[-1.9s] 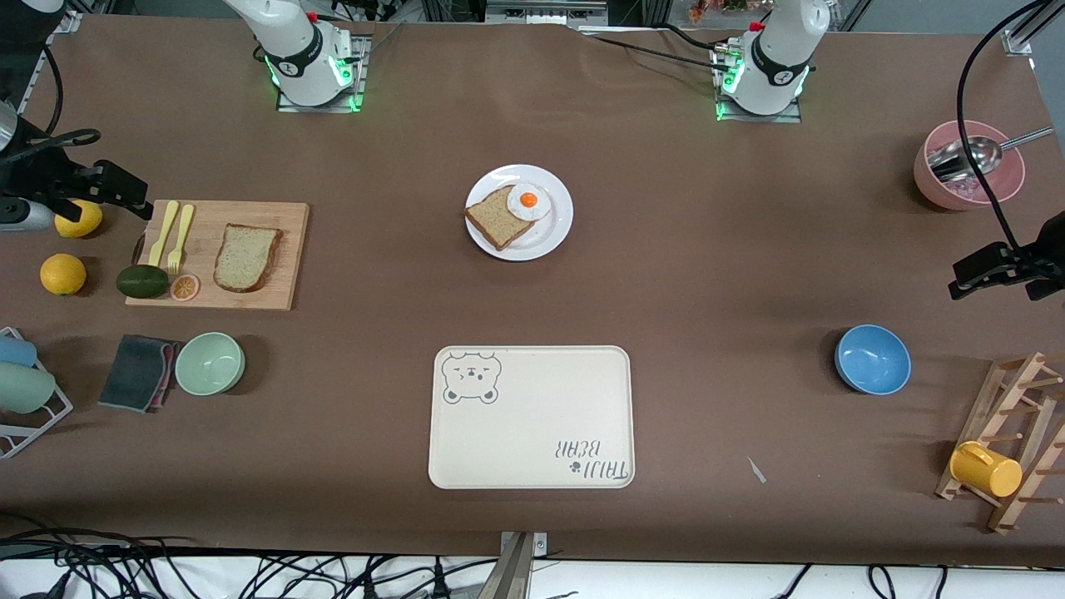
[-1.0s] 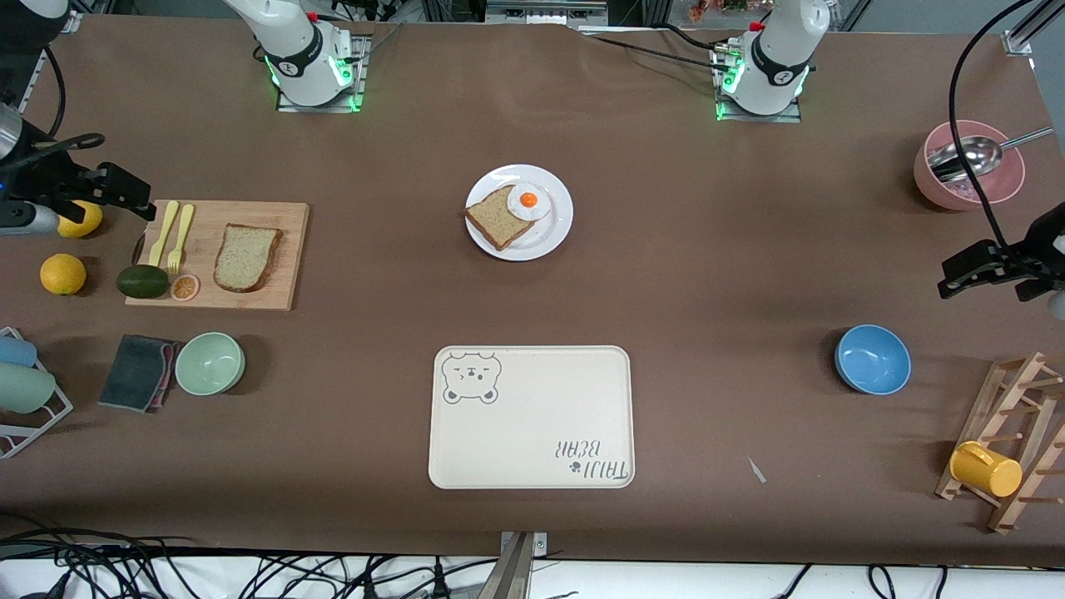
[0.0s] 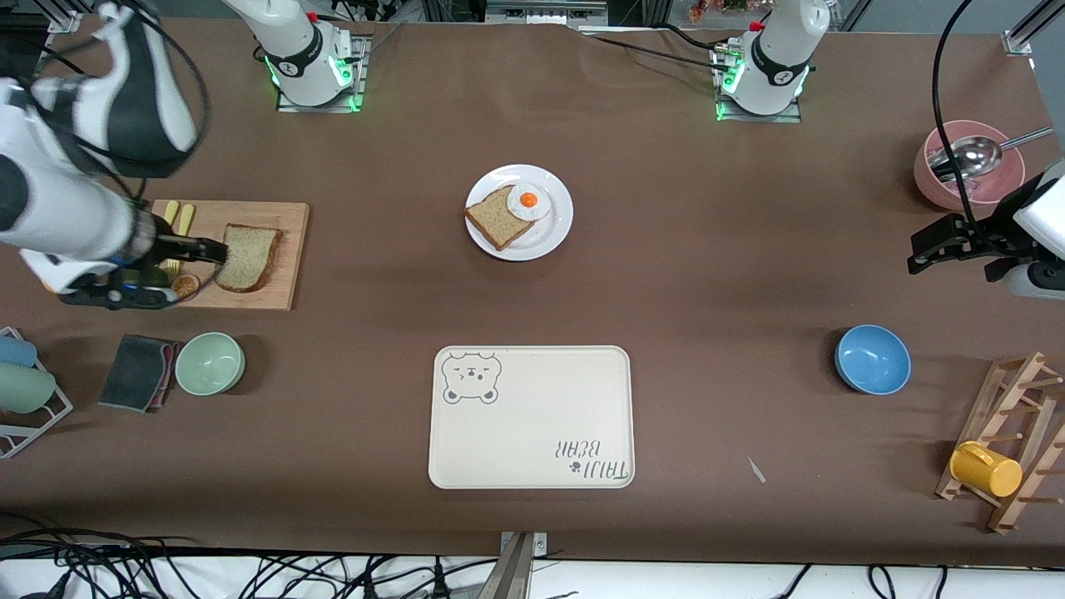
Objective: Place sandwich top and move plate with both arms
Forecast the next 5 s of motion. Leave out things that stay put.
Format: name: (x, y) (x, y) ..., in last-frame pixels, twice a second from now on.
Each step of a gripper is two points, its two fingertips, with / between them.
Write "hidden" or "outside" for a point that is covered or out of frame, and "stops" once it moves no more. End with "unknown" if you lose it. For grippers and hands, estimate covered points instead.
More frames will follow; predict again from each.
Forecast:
bread slice with dark crust: (246, 258) (246, 258) (246, 258) (246, 258) (246, 258) (246, 258) (249, 257) (271, 255) hidden hidden hidden
robot's left gripper: (912, 267)/(984, 274) (910, 267)/(982, 274) (911, 267)/(982, 274) (910, 268)/(981, 275) (907, 270)/(977, 278) (921, 268)/(994, 273) (906, 266)/(976, 272) (901, 269)/(969, 274) (937, 274)/(1006, 275) (934, 283)/(1004, 285) (910, 282)/(980, 287)
robot's right gripper: (157, 252)/(216, 257) (213, 263)/(265, 275) (227, 278)/(269, 289) (240, 283)/(267, 292) (241, 281)/(264, 289) (249, 284)/(254, 285) (250, 281)/(253, 282) (269, 274)/(272, 275) (358, 250)/(361, 251) (446, 217)/(448, 218) (505, 212)/(507, 213)

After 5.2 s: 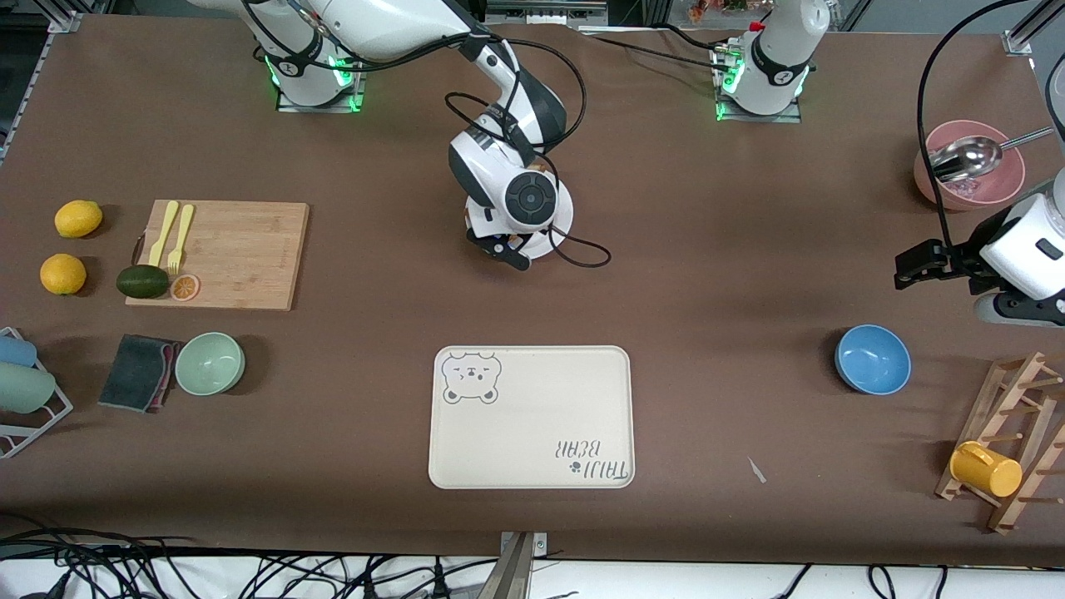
robot's left gripper: (899, 282)/(969, 287) (896, 282)/(966, 287) (894, 281)/(963, 287) (894, 281)/(963, 287) (897, 282)/(966, 287) (894, 282)/(963, 287) (893, 282)/(962, 288) (872, 280)/(939, 287) (831, 287)/(888, 294) (757, 296)/(803, 304) (685, 308)/(728, 317)
robot's right gripper: (514, 214)/(517, 215) (517, 220)/(519, 221) (520, 222)/(523, 223) (512, 221)/(539, 236) (473, 233)/(517, 255) (365, 267)/(419, 277) (241, 298)/(299, 290) (172, 277)/(236, 269) (156, 261)/(221, 254) (88, 229)/(151, 225) (65, 193)/(128, 190)

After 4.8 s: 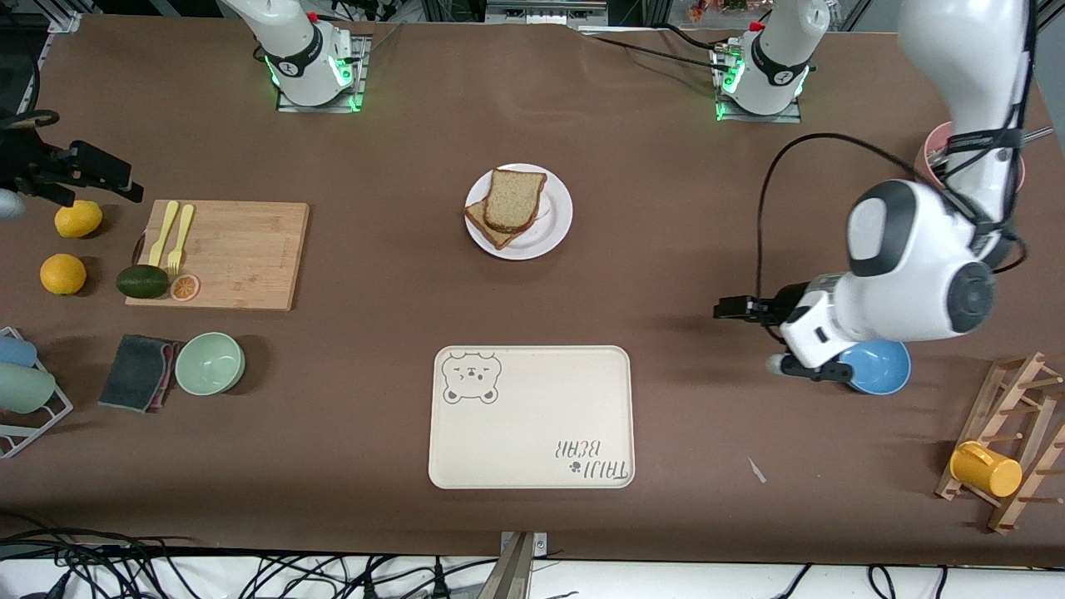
robot's left gripper: (718, 311)/(762, 318) (656, 294)/(695, 304) (615, 266)/(640, 286) (576, 241)/(594, 262) (565, 240)/(579, 261) (546, 232)/(558, 253) (540, 229)/(554, 250) (540, 228)/(556, 247) (541, 231)/(551, 244) (540, 232)/(549, 242) (542, 234)/(544, 237)

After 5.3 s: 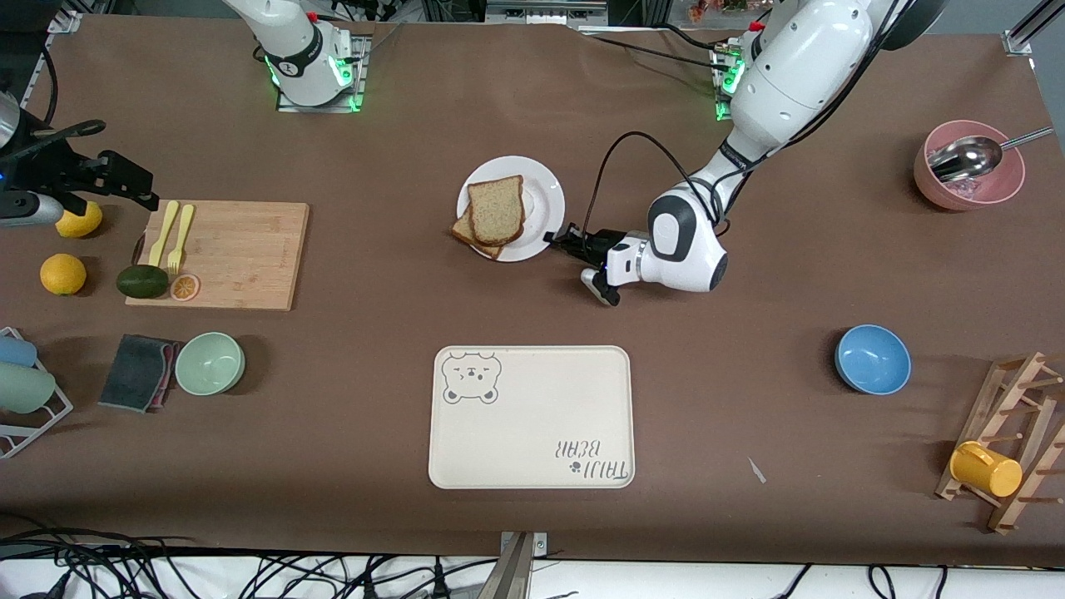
bread slice with dark crust: (496, 210) (491, 235) (508, 288) (536, 355) (534, 408) (520, 417) (512, 422) stops
white round plate: (511, 208) (508, 232) (523, 281) (547, 343) (545, 396) (532, 406) (524, 411) stops
bread slice with dark crust: (486, 226) (483, 254) (500, 308) (528, 375) (530, 428) (519, 436) (512, 441) stops
robot's left gripper: (544, 237)/(545, 238) (546, 257)/(547, 258) (573, 302)/(573, 303) (603, 360)/(604, 360) (598, 407)/(598, 407) (572, 415)/(573, 415) (572, 415)/(573, 415) (576, 424)/(586, 425) (603, 428)/(620, 434) (682, 405)/(716, 416) (781, 344)/(833, 357)

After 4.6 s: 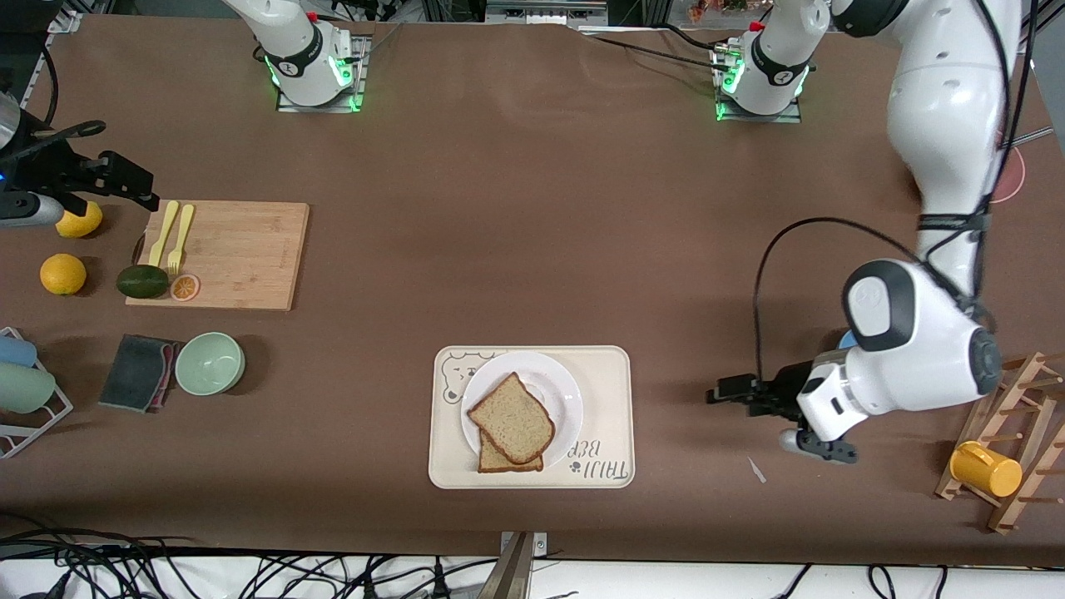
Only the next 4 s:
robot's left gripper: (709, 397)/(747, 409) (808, 323)/(861, 335) (902, 260)/(962, 267) (918, 242)/(983, 246) (915, 209)/(985, 212) (902, 195)/(971, 198) (905, 215)/(972, 218) stops

